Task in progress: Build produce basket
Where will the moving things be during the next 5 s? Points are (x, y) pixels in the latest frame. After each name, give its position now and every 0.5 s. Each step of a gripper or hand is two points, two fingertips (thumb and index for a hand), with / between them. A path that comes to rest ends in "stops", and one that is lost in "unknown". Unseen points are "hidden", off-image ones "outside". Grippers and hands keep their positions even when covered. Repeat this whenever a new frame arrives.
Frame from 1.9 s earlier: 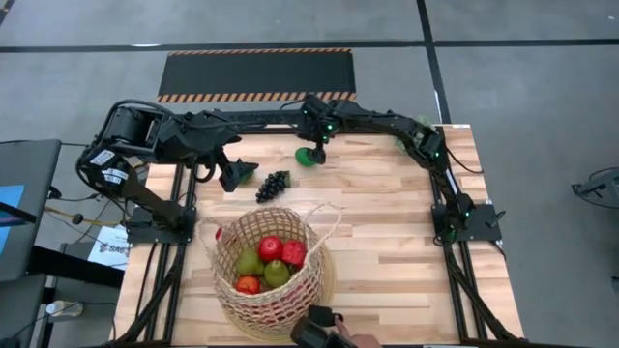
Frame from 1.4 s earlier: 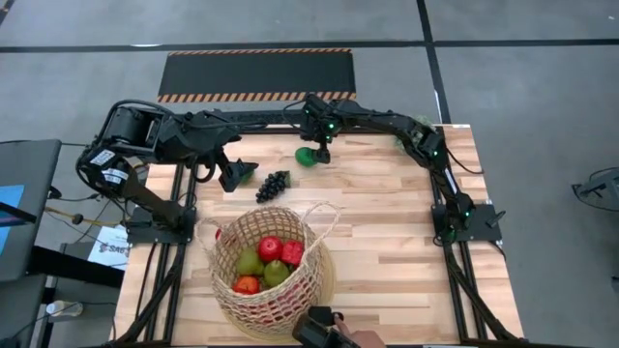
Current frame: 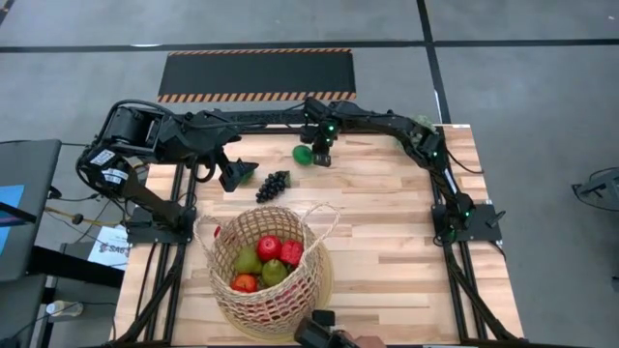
green lime: (303, 155) (304, 154) (304, 154) (303, 152) (306, 153) (312, 158) (311, 159) (311, 156) (335, 140) (360, 124) (379, 119)
human hand: (336, 332)/(352, 341) (359, 328)/(374, 332) (346, 316)/(361, 325) (327, 313)/(341, 330) (332, 320)/(346, 334) (337, 327)/(352, 337) outside outside outside outside outside
robot's left gripper: (241, 141)/(257, 165) (241, 140)/(257, 164) (240, 139)/(257, 163) (240, 139)/(257, 162) (239, 138)/(257, 160) (247, 139)/(266, 160) (264, 148)/(282, 170) (263, 148)/(282, 171) (263, 147)/(282, 170) (280, 137)/(299, 161) (323, 131)/(332, 162)
robot's right gripper: (312, 155)/(313, 152) (333, 140)/(333, 132) (308, 157)/(309, 140) (302, 159)/(303, 141) (306, 159)/(307, 147) (309, 144)/(309, 138) (312, 154)/(315, 146) (308, 163)/(317, 151) (318, 168)/(324, 158) (326, 129)/(330, 115) (382, 134)/(375, 110)

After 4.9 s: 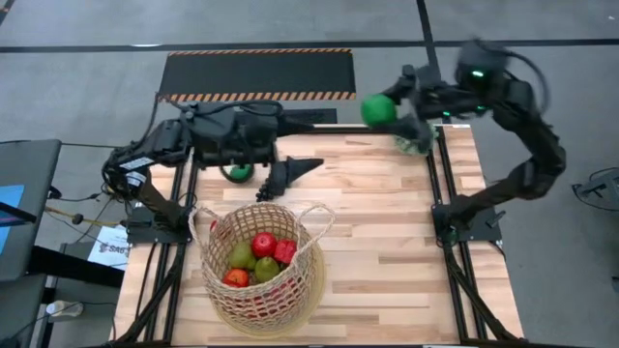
green lime: (379, 111) (375, 148) (360, 165) (360, 166) (359, 166) (359, 166) (359, 165) (361, 164) (362, 162) (363, 192) (325, 183)
robot's left gripper: (314, 129)/(324, 160) (331, 135)/(337, 167) (343, 147)/(347, 182) (347, 144)/(348, 181) (354, 143)/(353, 181) (365, 146)/(366, 184) (366, 145)/(368, 178) (365, 143)/(369, 176) (361, 142)/(368, 174) (354, 136)/(362, 168) (337, 157)/(344, 183)
robot's right gripper: (371, 126)/(368, 104) (370, 172)/(358, 146) (364, 180)/(350, 154) (360, 184)/(346, 157) (362, 188)/(347, 159) (358, 185)/(343, 157) (358, 186)/(343, 157) (357, 187)/(342, 156) (355, 184)/(343, 153) (353, 181)/(348, 152) (366, 184)/(361, 157)

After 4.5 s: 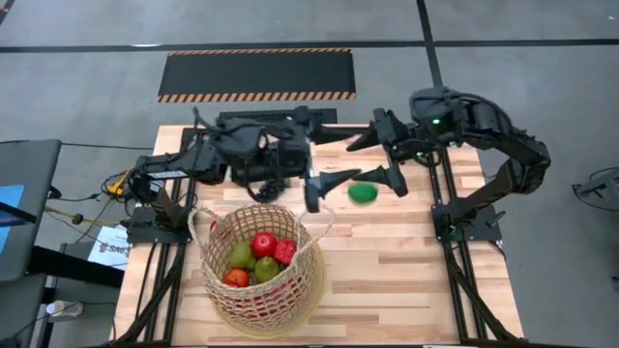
green lime: (363, 192) (325, 183) (301, 161) (296, 162) (296, 163) (295, 162) (294, 159) (300, 147) (319, 124) (338, 100) (355, 106)
human hand: outside outside outside (344, 336)/(348, 345) outside (327, 332)/(334, 343) (328, 334)/(334, 344) (329, 337)/(335, 345) outside outside outside
robot's left gripper: (354, 136)/(362, 168) (337, 157)/(344, 183) (317, 157)/(327, 180) (298, 156)/(308, 177) (281, 140)/(294, 159) (278, 131)/(293, 149) (280, 136)/(295, 155) (281, 140)/(294, 159) (287, 139)/(301, 158) (304, 131)/(318, 154) (325, 126)/(343, 156)
robot's right gripper: (353, 181)/(348, 152) (366, 184)/(361, 157) (346, 147)/(353, 124) (310, 142)/(318, 126) (300, 152)/(309, 140) (294, 161)/(301, 147) (295, 165)/(299, 150) (300, 164)/(303, 155) (301, 141)/(304, 132) (337, 112)/(337, 99) (378, 111)/(375, 96)

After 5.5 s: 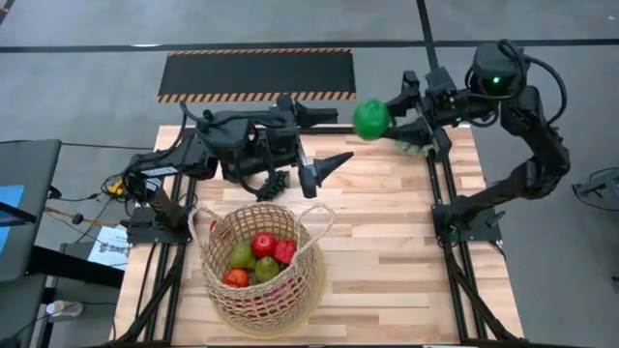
green lime: (371, 120) (351, 138) (339, 145) (339, 145) (321, 166) (302, 187) (289, 201) (281, 208) (265, 204) (261, 204) (260, 207)
robot's left gripper: (339, 115)/(353, 152) (342, 116)/(354, 154) (343, 125)/(352, 153) (344, 128)/(351, 151) (342, 137)/(350, 161) (317, 171)/(325, 190) (294, 191)/(304, 208) (287, 197)/(295, 216) (271, 195)/(278, 214) (266, 190)/(273, 210) (265, 195)/(272, 216)
robot's right gripper: (382, 133)/(375, 116) (365, 152)/(356, 134) (353, 159)/(344, 141) (353, 158)/(344, 140) (355, 169)/(343, 142) (383, 166)/(374, 141) (381, 162)/(376, 140) (371, 163)/(367, 141) (354, 157)/(355, 139) (355, 151)/(357, 135) (353, 149)/(356, 133)

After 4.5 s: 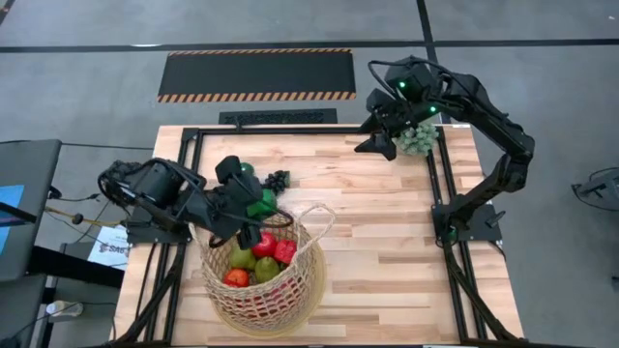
green lime: (261, 204) (260, 207) (258, 207) (254, 202) (249, 203) (253, 217) (266, 236) (264, 253) (259, 269) (254, 282) (254, 282)
robot's left gripper: (266, 190)/(273, 210) (265, 195)/(272, 216) (264, 194)/(272, 215) (259, 189)/(266, 210) (252, 186)/(260, 206) (257, 204)/(261, 222) (277, 218)/(281, 235) (264, 245)/(274, 266) (261, 205)/(270, 226) (234, 156)/(251, 172) (233, 153)/(248, 167)
robot's right gripper: (355, 151)/(357, 135) (353, 149)/(356, 133) (352, 148)/(355, 132) (351, 147)/(354, 131) (349, 143)/(352, 127) (347, 141)/(351, 125) (348, 142)/(350, 124) (344, 142)/(346, 124) (326, 146)/(331, 131) (320, 153)/(323, 139) (319, 143)/(322, 129)

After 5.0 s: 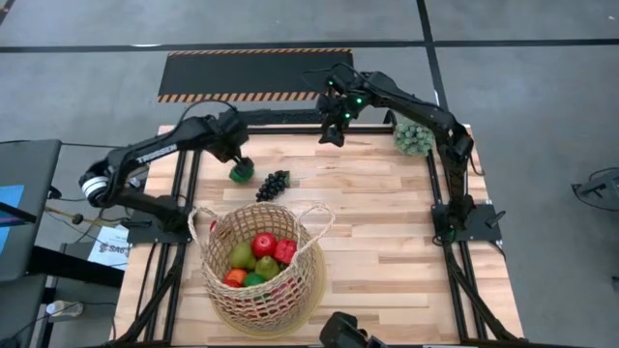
green lime: (242, 173) (240, 173) (242, 174) (244, 156) (247, 139) (271, 179) (267, 233) (245, 244) (250, 260) stops
robot's left gripper: (233, 153)/(248, 167) (233, 163)/(245, 178) (235, 172)/(242, 181) (237, 167)/(245, 175) (243, 141)/(252, 147) (268, 178)/(272, 188) (262, 232)/(266, 244) (238, 232)/(246, 252) (239, 176)/(251, 199) (200, 143)/(223, 156) (199, 193)/(218, 208)
robot's right gripper: (319, 143)/(322, 129) (320, 141)/(324, 128) (320, 141)/(324, 127) (320, 141)/(324, 128) (320, 140)/(325, 127) (324, 144)/(329, 132) (327, 153)/(332, 140) stops

